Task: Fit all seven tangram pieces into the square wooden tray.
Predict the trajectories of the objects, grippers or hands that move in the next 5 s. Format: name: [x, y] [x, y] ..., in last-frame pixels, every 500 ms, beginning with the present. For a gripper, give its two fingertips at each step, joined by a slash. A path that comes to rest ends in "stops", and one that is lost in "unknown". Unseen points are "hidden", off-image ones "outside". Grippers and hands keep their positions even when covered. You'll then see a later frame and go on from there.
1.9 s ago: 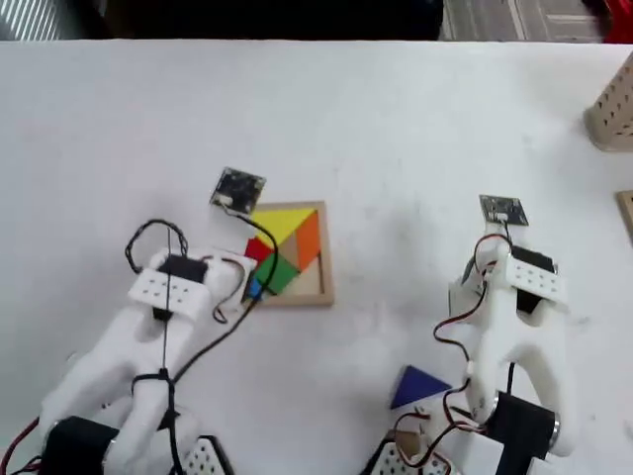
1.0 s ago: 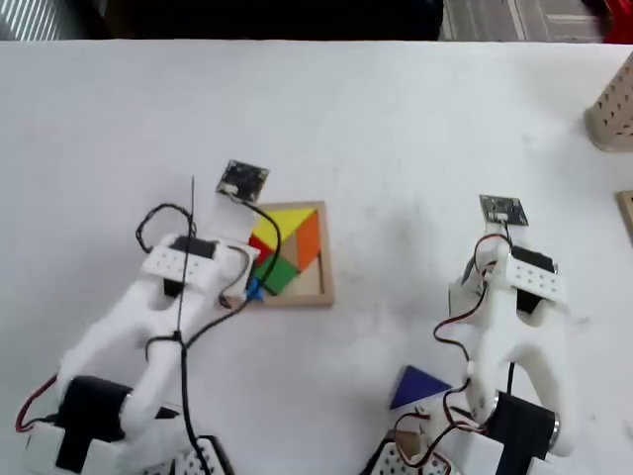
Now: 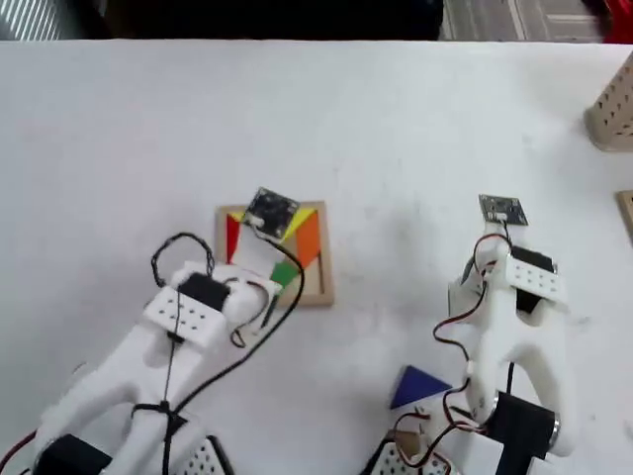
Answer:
left gripper: [261, 314]/[253, 308] [259, 309]/[251, 303] [257, 304]/[250, 299] [237, 291]/[228, 288] [212, 276]/[201, 276] [196, 265]/[183, 267] [223, 277]/[210, 277] [316, 345]/[288, 326] [391, 408]/[350, 371] [397, 406]/[371, 372] [403, 404]/[392, 372]
right gripper: [462, 288]/[471, 290] [462, 288]/[471, 290] [462, 288]/[471, 290] [445, 313]/[450, 308] [424, 344]/[423, 332] [418, 363]/[415, 345] [445, 352]/[449, 339] [471, 335]/[485, 331] outside outside outside

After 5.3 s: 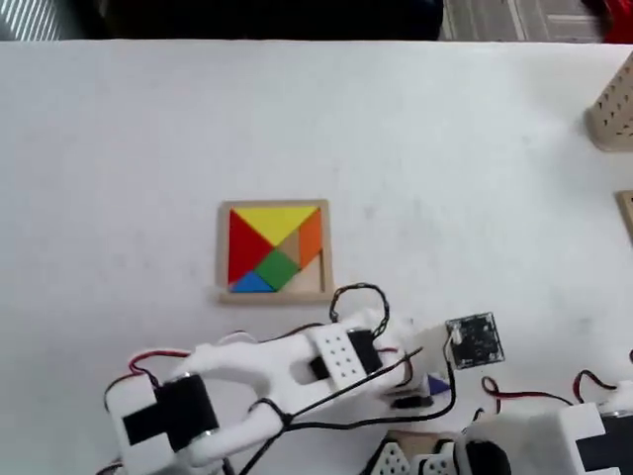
purple triangle piece: [418, 386] [416, 382] [417, 381] [417, 380] [417, 379] [416, 376] hidden hidden [300, 253] [311, 260] hidden
left gripper: [407, 403]/[405, 372] [409, 402]/[405, 372] [412, 403]/[407, 372] [413, 398]/[409, 371] [412, 393]/[409, 370] [404, 376]/[398, 355] [360, 312]/[348, 297] [327, 271]/[310, 264] [314, 245]/[286, 252] [342, 239]/[291, 262] [329, 291]/[318, 285]

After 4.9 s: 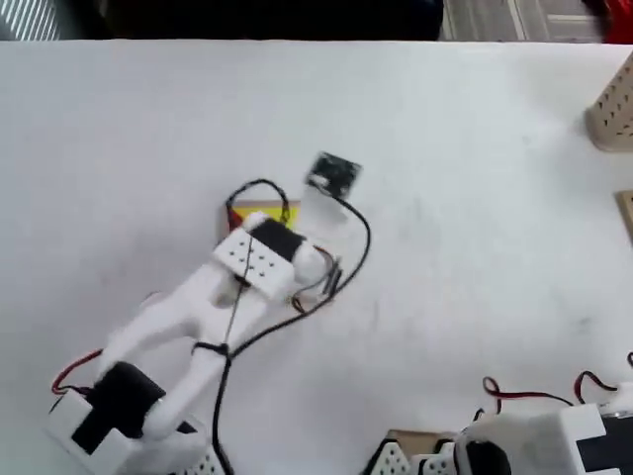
left gripper: [326, 291]/[315, 284] [337, 293]/[330, 287] [343, 275]/[336, 269] [332, 257]/[324, 252] [321, 250]/[313, 246] [312, 252]/[304, 248] [305, 264]/[297, 260] [296, 256]/[288, 253] [301, 251]/[293, 248] [319, 238]/[312, 235] [331, 255]/[323, 251]

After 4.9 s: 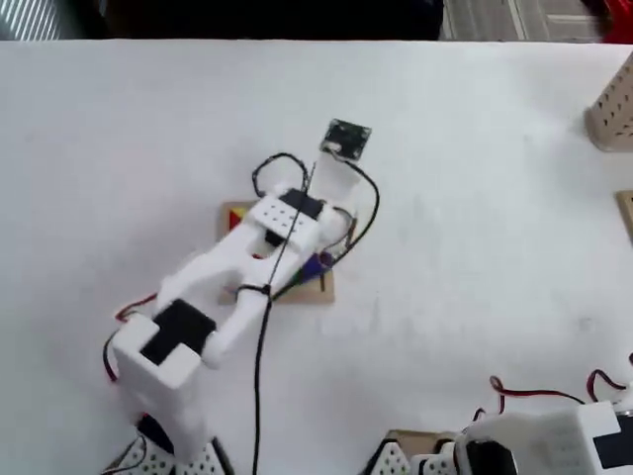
purple triangle piece: [312, 264] [311, 277] [310, 279] [310, 281] [310, 281] hidden hidden hidden [305, 272] stops
left gripper: [331, 252]/[323, 248] [331, 266]/[323, 262] [323, 252]/[315, 249] [310, 246]/[302, 243] [281, 269]/[273, 267] [304, 296]/[297, 292] [323, 318]/[316, 313] [309, 317]/[302, 312] [297, 304]/[289, 301] [292, 292]/[284, 289] [306, 279]/[298, 276]

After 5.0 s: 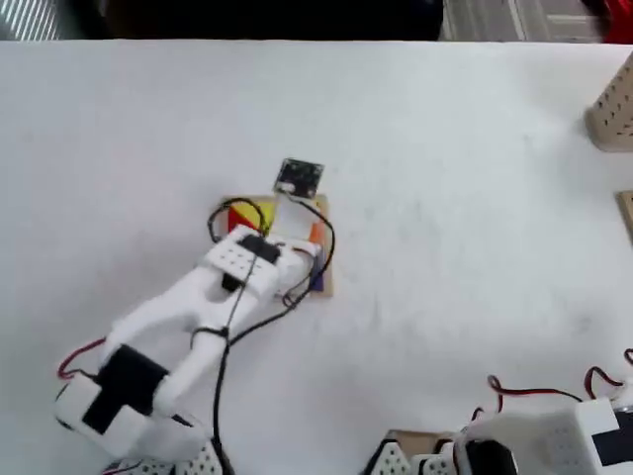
left gripper: [306, 279]/[298, 276] [312, 265]/[304, 262] [314, 308]/[307, 303] [317, 301]/[310, 297] [321, 295]/[314, 291] [325, 289]/[318, 285] [318, 285]/[311, 281] [221, 303]/[212, 302] [180, 333]/[171, 333] [181, 338]/[173, 338] [183, 343]/[174, 343]
right gripper: outside outside outside outside outside outside outside [556, 309]/[565, 312] [404, 331]/[413, 326] [395, 332]/[412, 327] [387, 333]/[410, 328]

